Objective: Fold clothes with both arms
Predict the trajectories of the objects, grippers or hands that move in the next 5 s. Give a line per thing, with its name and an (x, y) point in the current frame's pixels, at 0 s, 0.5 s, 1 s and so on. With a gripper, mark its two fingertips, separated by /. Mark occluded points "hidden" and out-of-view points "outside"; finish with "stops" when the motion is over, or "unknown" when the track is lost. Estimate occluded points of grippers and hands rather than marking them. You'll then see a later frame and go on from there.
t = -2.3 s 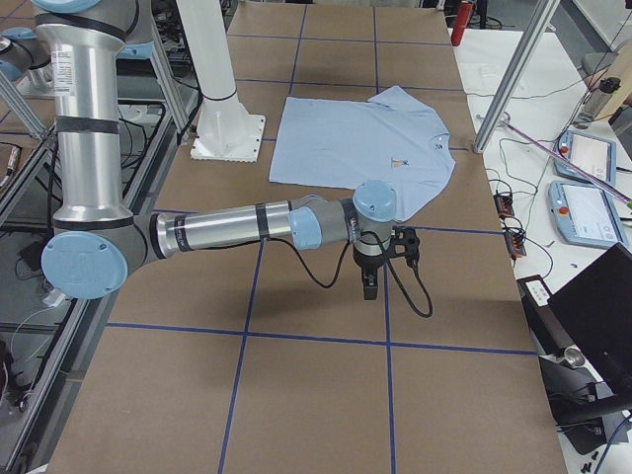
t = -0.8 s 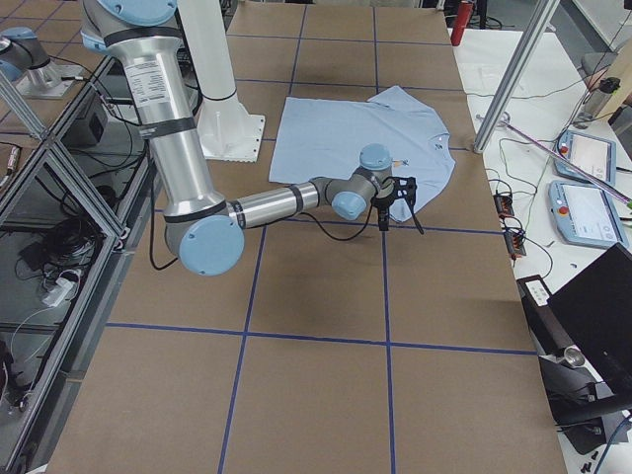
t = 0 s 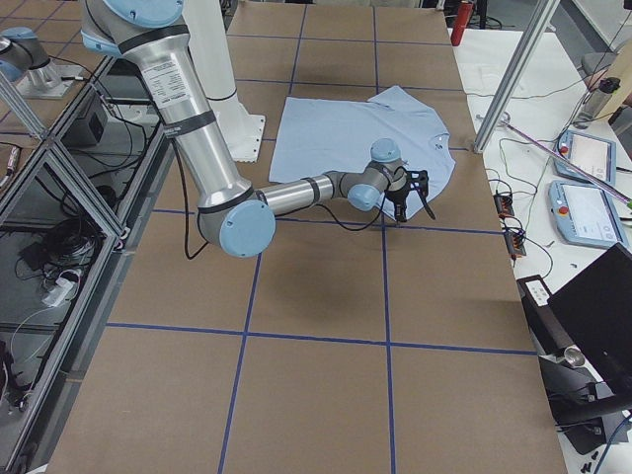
robot's left gripper: outside outside outside outside outside (382, 18)/(380, 23) (392, 56)/(393, 62) (394, 77)/(395, 83) (395, 82)/(396, 88) (396, 84)/(397, 90) (394, 88)/(395, 92)
robot's right gripper: (404, 209)/(404, 221) (405, 214)/(405, 225) (406, 214)/(406, 214) (406, 166)/(406, 167) (406, 143)/(405, 145) (399, 120)/(396, 136) (391, 117)/(388, 137) (389, 121)/(386, 142) stops

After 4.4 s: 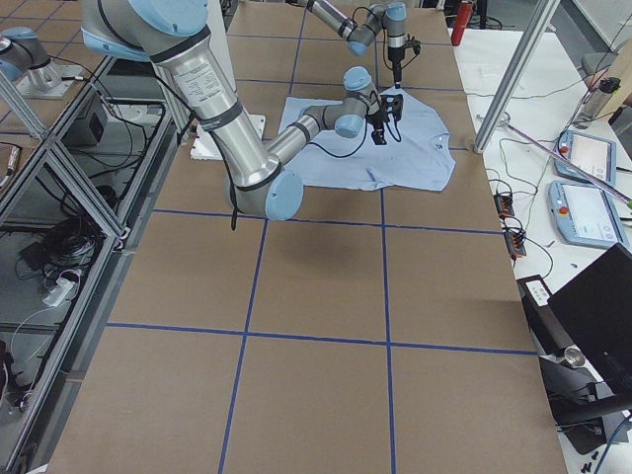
robot's left gripper: (396, 84)/(397, 89) (394, 87)/(395, 92) (398, 90)/(398, 90) (401, 103)/(401, 103) (402, 109)/(403, 111) (393, 100)/(398, 103) (379, 88)/(384, 88) stops
robot's right gripper: (388, 123)/(385, 144) (387, 124)/(384, 145) (387, 128)/(384, 148) (387, 129)/(384, 150) (387, 130)/(384, 150) (370, 133)/(366, 154) (321, 141)/(313, 160) (289, 158)/(277, 172) (277, 169)/(266, 181) (275, 175)/(268, 183) (271, 177)/(271, 177)

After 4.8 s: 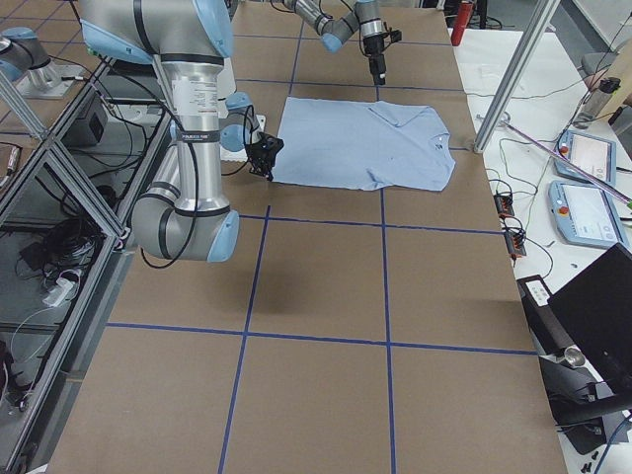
robot's left gripper: (378, 87)/(382, 87) (349, 93)/(356, 96) (308, 90)/(314, 97) (289, 92)/(295, 101) (284, 97)/(289, 104) (285, 101)/(285, 101) (282, 95)/(282, 95) (282, 95)/(286, 101) (284, 97)/(289, 104) stops
robot's right gripper: (271, 180)/(271, 180) (273, 170)/(273, 170) (276, 168)/(275, 168) (276, 167)/(276, 167) stops

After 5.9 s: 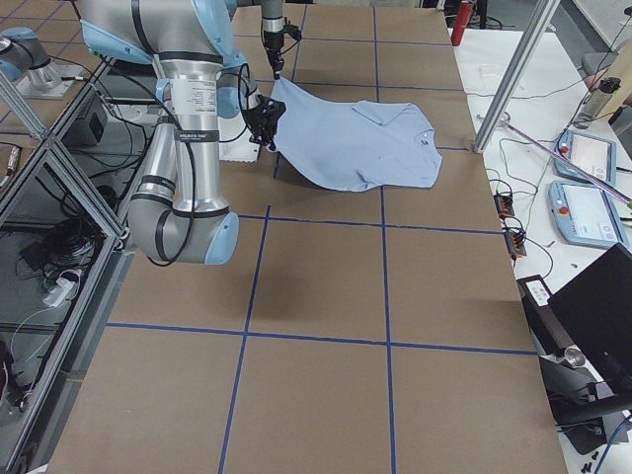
light blue t-shirt: (353, 139) (369, 142) (382, 144) (387, 143) stops
robot's left gripper: (277, 81)/(277, 81) (327, 79)/(327, 79) (373, 76)/(373, 77) (397, 85)/(397, 86) (405, 89)/(405, 89) (408, 93)/(408, 93) (408, 94)/(409, 95) (409, 94)/(410, 96) (409, 91)/(410, 92) stops
robot's right gripper: (273, 150)/(273, 150) (325, 149)/(325, 150) (382, 162)/(382, 163) (409, 169)/(409, 169) (420, 172)/(420, 172) (426, 173)/(426, 173) (425, 178)/(425, 178) (422, 163)/(417, 174) (382, 168)/(375, 182) (357, 172)/(348, 186) (352, 178)/(345, 190)

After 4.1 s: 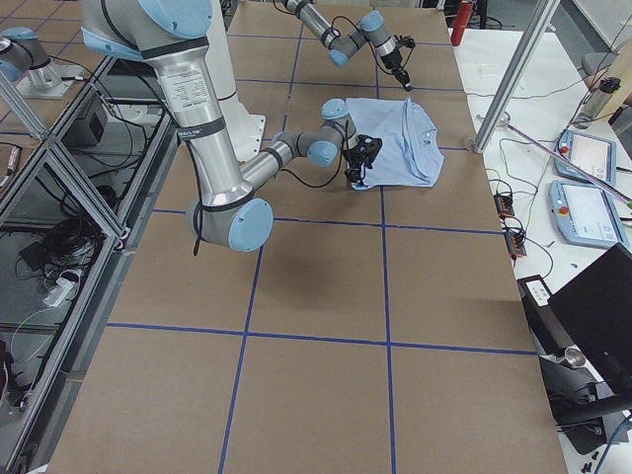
light blue t-shirt: (392, 143) (392, 143) (392, 143) (391, 143) (380, 150) (364, 160) (342, 168) (332, 170) (325, 172) stops
robot's left gripper: (408, 91)/(410, 92) (407, 90)/(409, 91) (407, 89)/(409, 90) (406, 89)/(408, 90) (405, 89)/(407, 90) (405, 88)/(407, 89) (396, 83)/(398, 84) (358, 92)/(361, 92) (319, 110)/(325, 112) (315, 117)/(320, 120) (318, 120)/(321, 122)
robot's right gripper: (372, 169)/(364, 184) (354, 175)/(345, 188) (352, 179)/(346, 189) (353, 181)/(351, 185) (352, 176)/(352, 176) (300, 180)/(300, 180) (252, 182)/(251, 182) (269, 159)/(258, 173) (320, 151)/(306, 171) (329, 154)/(316, 174) (331, 153)/(318, 173)

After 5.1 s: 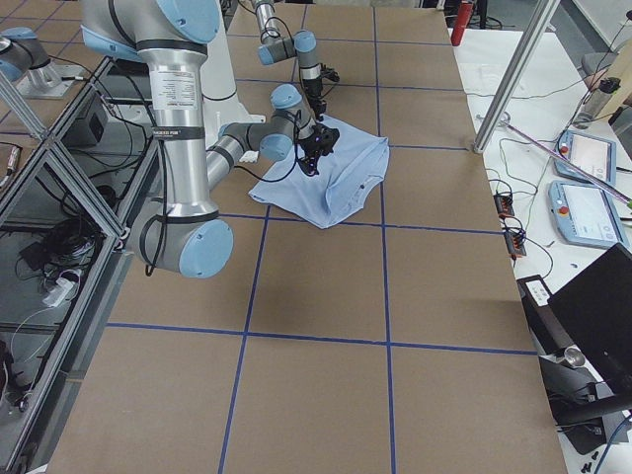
light blue t-shirt: (325, 172) (343, 160) (362, 149) (376, 140) stops
robot's left gripper: (319, 120)/(322, 122) (333, 115)/(333, 115) (374, 99)/(374, 99) (423, 101)/(423, 101) (421, 94)/(424, 95) (410, 94)/(414, 95) (405, 99)/(409, 100) stops
robot's right gripper: (331, 153)/(318, 174) (331, 156)/(318, 176) (333, 151)/(320, 171) (334, 143)/(322, 163) (335, 135)/(324, 155) (325, 140)/(322, 156) (327, 145)/(329, 155) (330, 149)/(332, 157) (333, 149)/(335, 157) (331, 152)/(333, 158) (331, 155)/(332, 158)

